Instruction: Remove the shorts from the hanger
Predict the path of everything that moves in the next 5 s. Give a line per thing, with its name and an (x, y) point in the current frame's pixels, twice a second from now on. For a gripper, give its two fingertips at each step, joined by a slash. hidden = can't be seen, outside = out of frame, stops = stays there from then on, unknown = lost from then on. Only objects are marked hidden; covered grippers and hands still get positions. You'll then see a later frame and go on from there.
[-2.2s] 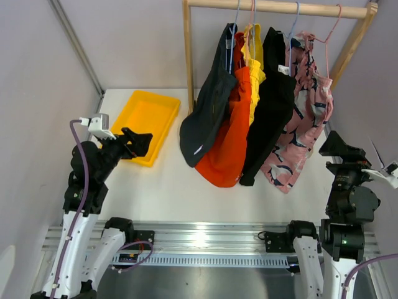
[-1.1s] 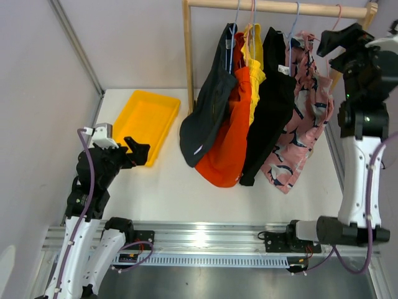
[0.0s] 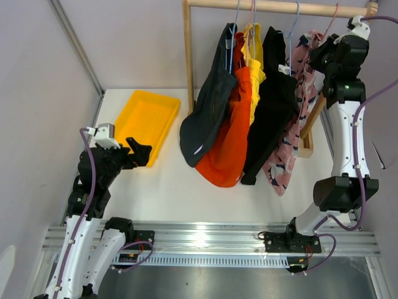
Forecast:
pink patterned shorts: (292, 113) (295, 116) (294, 139) (290, 149) (290, 149) (290, 147) (287, 154) (279, 164) (270, 164) (254, 174) (243, 181)
black shorts: (271, 109) (270, 109) (268, 109) (270, 109) (270, 109) (269, 109) (265, 109) (267, 109) (263, 104) stops
pink wire hanger: (316, 55) (322, 57) (324, 89) (310, 103) (313, 105) (316, 106) (319, 114) (315, 155) (321, 124) (324, 63) (327, 49)
robot's left gripper: (130, 148)/(150, 146) (144, 146)/(164, 148) (232, 156)/(249, 178) (276, 169)/(293, 195) (292, 176)/(298, 185) (280, 193)/(280, 193) (277, 226)/(277, 226) (284, 146)/(284, 146) (260, 194)/(260, 194) (213, 207)/(213, 207) (199, 205)/(199, 205)
robot's right gripper: (312, 52)/(312, 52) (327, 47)/(327, 47) (314, 92)/(314, 92) (304, 101)/(305, 101) (306, 102)/(307, 102) (310, 101)/(310, 101) (316, 103)/(316, 103) (307, 143)/(307, 143) (311, 112)/(312, 112) (325, 49)/(325, 49) (325, 43)/(325, 43)

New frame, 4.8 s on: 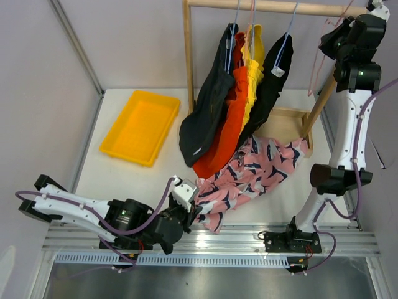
pink patterned shorts: (249, 176) (228, 193) (164, 151) (125, 110) (138, 105) (149, 121) stops
black shorts: (262, 101) (261, 102) (264, 110) (269, 112) (270, 112) (270, 112) (270, 112) (270, 112) (269, 112) (266, 109) (272, 110)
pink wire hanger: (325, 47) (331, 54) (337, 56) (339, 59) (339, 57) (340, 56) (340, 57) (337, 56) stops
blue wire hanger: (282, 44) (283, 43) (286, 42) (289, 42) (289, 42) (289, 42) (289, 42) (289, 42) (289, 42) (291, 45) (298, 48)
robot's left gripper: (201, 206)/(201, 206) (190, 181)/(190, 181) (138, 103)/(138, 103) (110, 18)/(110, 18) (96, 5)/(96, 5) (114, 68)/(127, 66) (118, 75)/(142, 71) (138, 135)/(161, 134) (139, 145)/(161, 145) (142, 145)/(165, 146) (230, 130)/(252, 149)
robot's right gripper: (325, 38)/(325, 38) (325, 52)/(326, 53) (307, 80)/(323, 96) (305, 107)/(322, 122) (297, 121)/(315, 134) (302, 119)/(320, 133) (312, 89)/(331, 102) (296, 50)/(313, 63) (268, 51)/(283, 58) (278, 56)/(278, 56) (282, 58)/(282, 58)

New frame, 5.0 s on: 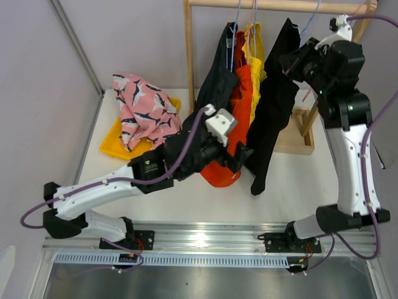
black shorts: (272, 109) (269, 134) (271, 133) (271, 139) (265, 148) (255, 165) (245, 185) (232, 215) (200, 182) (144, 119) (146, 118)
blue wire hanger: (298, 47) (297, 70) (300, 69) (303, 80) (305, 105) (313, 96) (310, 67) (307, 45) (308, 50) (305, 51) (312, 54)
robot's left gripper: (230, 130)/(252, 149) (273, 135)/(294, 159) (284, 148)/(284, 148) (270, 195)/(270, 195) (268, 172)/(268, 172) (256, 144)/(256, 144) (239, 208)/(239, 208) (216, 209)/(216, 209) (185, 148)/(185, 148) (125, 38)/(125, 38) (136, 65)/(137, 65)
robot's right gripper: (282, 58)/(282, 58) (278, 82)/(278, 82) (283, 81)/(283, 81) (288, 86)/(288, 86) (291, 102)/(291, 102) (301, 112)/(301, 112) (296, 62)/(296, 62) (297, 40)/(297, 40) (290, 53)/(291, 54) (284, 90)/(300, 102) (286, 110)/(305, 118)

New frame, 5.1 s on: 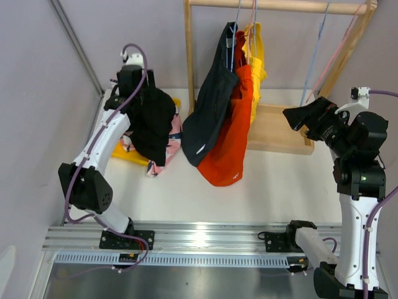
yellow shorts: (252, 87) (252, 87) (252, 87) (254, 87) (262, 89) (274, 99) (278, 108) (276, 122) (275, 128) (269, 141) (262, 156)
orange shorts: (230, 123) (230, 123) (230, 123) (232, 123) (235, 124) (236, 126) (239, 122) (240, 121) (238, 121) (237, 120) (237, 118)
dark grey shorts: (211, 106) (211, 106) (211, 106) (211, 106) (213, 106) (215, 105) (220, 99) stops
pink wire hanger: (336, 55) (337, 55) (339, 56) (339, 56) (344, 60) (356, 71) (363, 75) (360, 73) (359, 73) (357, 74) (356, 75)
blue wire hanger: (315, 55) (308, 51) (313, 51) (315, 50) (318, 54) (322, 65) (322, 68) (324, 67) (322, 66) (321, 67) (319, 64)
blue wire hanger: (255, 40) (255, 40) (255, 40) (257, 40) (268, 44) (290, 55) (296, 59) (295, 67) (299, 74) (299, 97) (303, 103)
pink wire hanger: (248, 40) (248, 40) (248, 40) (249, 40) (250, 44) (250, 54) (258, 45) stops
blue wire hanger: (233, 40) (233, 40) (233, 40) (233, 40) (234, 43) (234, 51) (243, 43) stops
wooden clothes rack: (274, 76) (274, 76) (274, 76) (274, 76) (275, 78) (278, 83) (284, 84) stops
robot's left gripper: (131, 90)/(150, 89) (130, 125)/(154, 123) (137, 155)/(160, 156) (137, 155)/(160, 155) (149, 151)/(172, 155) (218, 137)/(238, 153) (267, 149)/(282, 173) (285, 157)/(285, 157) (260, 196)/(260, 196) (261, 197)/(261, 197) (264, 138)/(264, 138)
robot's right gripper: (286, 110)/(303, 118) (273, 62)/(290, 70) (247, 42)/(261, 49) (251, 40)/(251, 40) (264, 43)/(264, 43) (283, 56)/(283, 56) (289, 58)/(290, 59) (284, 69)/(285, 69) (296, 68)/(296, 69) (292, 78)/(292, 78) (301, 105)/(301, 105)

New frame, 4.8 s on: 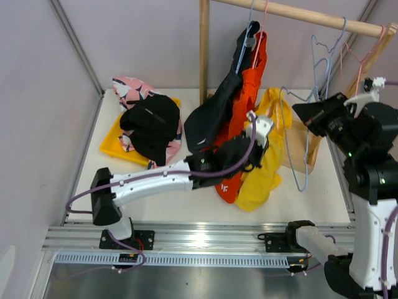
yellow shorts: (264, 151) (259, 162) (253, 169) (227, 160) (176, 137) (139, 129) (130, 132) stops
orange shorts: (238, 120) (235, 115) (233, 111) (234, 104) (231, 98) (223, 104) (222, 105) (222, 105) (222, 105) (236, 105) (252, 103)
dark grey shorts: (220, 98) (219, 98) (219, 98) (221, 93) (224, 86) (225, 84) (225, 84) (225, 84) (225, 84) (224, 84) (227, 88)
pink wire hanger: (356, 75) (354, 75) (355, 73) (356, 72) (355, 71) (349, 70) (351, 71) (353, 72) (352, 72) (350, 72) (348, 73)
blue wire hanger: (323, 65) (314, 62) (319, 65) (325, 63) (331, 60) (336, 66) (341, 68) (341, 68) (338, 66) (327, 65) (315, 68)
blue wire hanger: (302, 121) (303, 80) (309, 65) (308, 58) (304, 59) (311, 59) (309, 59) (312, 58) (311, 58) (307, 62) (299, 61)
pink wire hanger: (257, 45) (257, 45) (256, 44) (256, 44) (255, 43) (255, 41) (254, 41) (254, 41) (254, 41) (258, 36) (272, 33)
robot's left gripper: (268, 146)/(268, 146) (246, 190)/(246, 190) (219, 215)/(219, 215) (214, 185)/(214, 185) (133, 66)/(133, 66) (128, 45)/(128, 45) (140, 101)/(160, 98) (136, 115)/(160, 114) (137, 160)/(159, 162) (137, 158)/(159, 161) (143, 147)/(165, 150)
robot's right gripper: (296, 105)/(296, 105) (299, 68)/(300, 68) (302, 45)/(302, 46) (296, 51)/(308, 66) (294, 85)/(308, 101) (285, 118)/(299, 130) (278, 101)/(290, 106) (248, 54)/(259, 60) (239, 40)/(247, 45) (239, 46)/(239, 47) (252, 42)/(252, 42)

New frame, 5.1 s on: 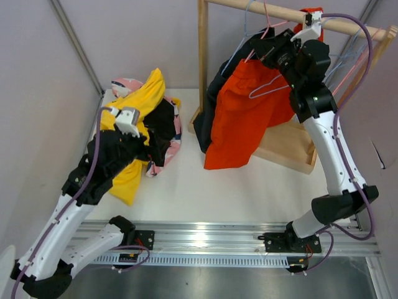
orange shorts: (254, 103) (257, 107) (258, 111) (260, 111) (255, 119) (257, 123) (257, 132) (258, 141) (253, 156) (244, 161) (241, 163)
pink wire hanger: (348, 73) (345, 75) (343, 76) (345, 77) (346, 77) (347, 78) (348, 78) (351, 78) (352, 79) stops
blue wire hanger: (314, 69) (322, 70) (327, 74) (330, 75) (333, 76) (336, 76) (338, 76) stops
blue wire hanger: (298, 61) (302, 66) (306, 70) (310, 71) (312, 72) (316, 72) (319, 71) (322, 69) (326, 69) (326, 69) (321, 67)
pink wire hanger: (274, 32) (283, 41) (287, 47) (290, 48) (290, 49) (293, 53) (290, 62) (288, 69) (279, 70) (282, 59) (282, 57)
robot's left gripper: (148, 137)/(170, 142) (220, 120)/(234, 137) (238, 127)/(241, 131) (221, 121)/(236, 140) (216, 120)/(231, 139) (229, 139)/(229, 139) (218, 189)/(218, 189) (249, 143)/(249, 143) (239, 150)/(239, 150) (214, 177)/(214, 177) (212, 185)/(212, 185)
robot's right gripper: (254, 41)/(254, 41) (263, 52)/(263, 52) (265, 58)/(265, 58) (269, 60)/(269, 60) (268, 61)/(268, 61) (274, 60)/(274, 60) (281, 60)/(281, 60) (271, 77)/(271, 77) (268, 61)/(268, 62) (271, 44)/(271, 45) (274, 45)/(274, 45)

